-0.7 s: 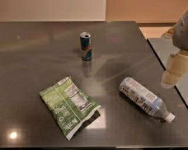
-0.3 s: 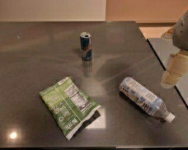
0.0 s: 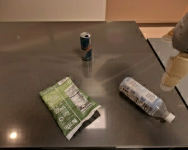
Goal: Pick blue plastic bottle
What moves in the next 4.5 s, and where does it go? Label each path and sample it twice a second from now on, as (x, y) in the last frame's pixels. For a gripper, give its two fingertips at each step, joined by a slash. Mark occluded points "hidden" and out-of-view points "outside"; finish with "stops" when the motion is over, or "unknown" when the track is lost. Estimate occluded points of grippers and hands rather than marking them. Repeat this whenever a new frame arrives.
blue-labeled plastic bottle: (145, 99) (145, 99) (145, 99) (145, 99) (145, 99) (145, 99) (145, 99) (144, 88) (143, 77) (142, 70)
robot gripper: (165, 89)/(163, 40) (159, 100)/(160, 52) (154, 109)/(158, 62) (150, 117)/(156, 71) (145, 125)/(155, 81) (145, 122)/(154, 87) (146, 115)/(153, 97) (148, 104)/(153, 85) (148, 92)/(151, 73) (148, 84)/(150, 64)

